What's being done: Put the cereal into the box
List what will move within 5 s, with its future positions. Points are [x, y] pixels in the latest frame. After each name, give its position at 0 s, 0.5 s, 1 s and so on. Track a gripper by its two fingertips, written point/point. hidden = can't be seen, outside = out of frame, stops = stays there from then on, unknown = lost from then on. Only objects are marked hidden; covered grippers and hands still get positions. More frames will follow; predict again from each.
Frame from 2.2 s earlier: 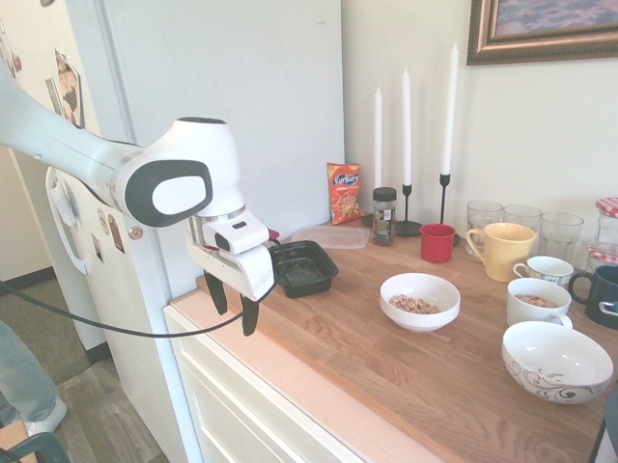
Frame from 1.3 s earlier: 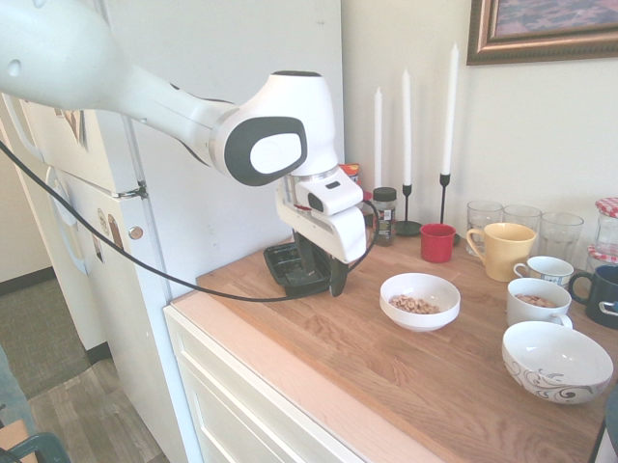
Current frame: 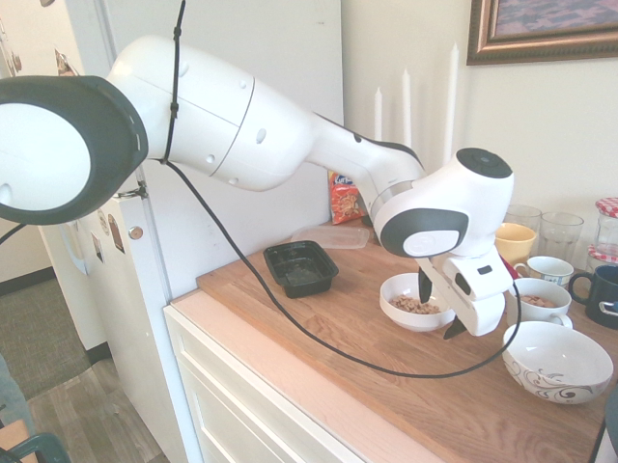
plain white bowl: [419, 302] [418, 301] [415, 300] [411, 296] [408, 292] [409, 290] [413, 281] [403, 250] [364, 239] [324, 229] [311, 237]
cereal: [414, 306] [414, 305] [411, 303] [408, 299] [405, 295] hidden hidden hidden hidden hidden hidden
robot gripper: [424, 303]/[445, 338] [422, 298]/[441, 332] [423, 301]/[438, 329] [423, 304]/[434, 324] [422, 305]/[430, 319] [425, 299]/[432, 311] [430, 283]/[437, 297] [423, 248]/[430, 262] [378, 236]/[387, 249] [334, 223]/[345, 236] [320, 229]/[332, 241]

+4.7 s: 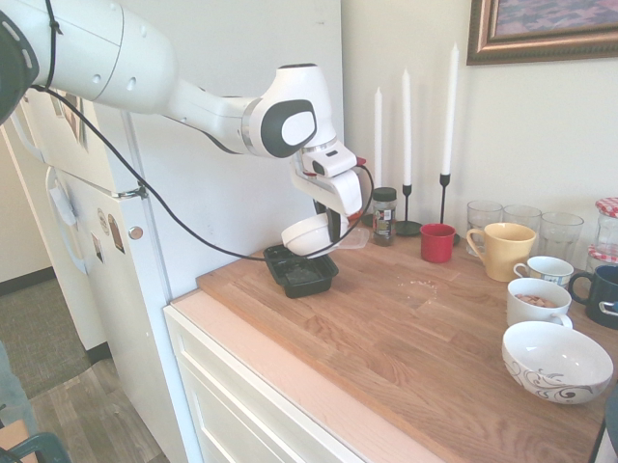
plain white bowl: [315, 235] [309, 238] [304, 238] [310, 239] [310, 239] [310, 237] [311, 235] [312, 233] [311, 233] [311, 233] [323, 221]
cereal: hidden hidden hidden [298, 258] [298, 267] [299, 271] stops
robot gripper: [324, 230]/[335, 243] [318, 229]/[329, 240] [311, 225]/[323, 234] [315, 222]/[329, 231] [312, 219]/[327, 226] [310, 217]/[326, 220] [307, 214]/[325, 215] [305, 212]/[323, 209] [305, 212]/[323, 209] [304, 211]/[323, 209] [321, 204]/[338, 206]

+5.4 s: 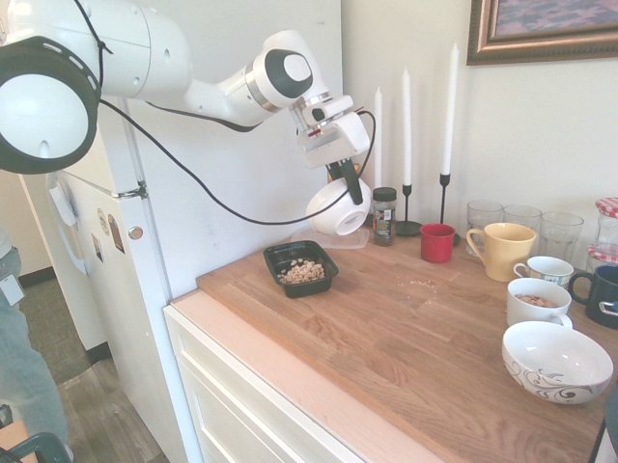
plain white bowl: [339, 206] [355, 243] [359, 265] [370, 284] [388, 297] [393, 300] stops
robot gripper: [344, 194]/[359, 204] [368, 241]/[377, 254] [375, 267]/[382, 280] [385, 288]/[392, 304] [400, 302]/[407, 320] [404, 304]/[414, 324] [406, 303]/[418, 326] [402, 297]/[419, 327] [398, 291]/[418, 327] [398, 290]/[418, 326] [399, 287]/[420, 322]

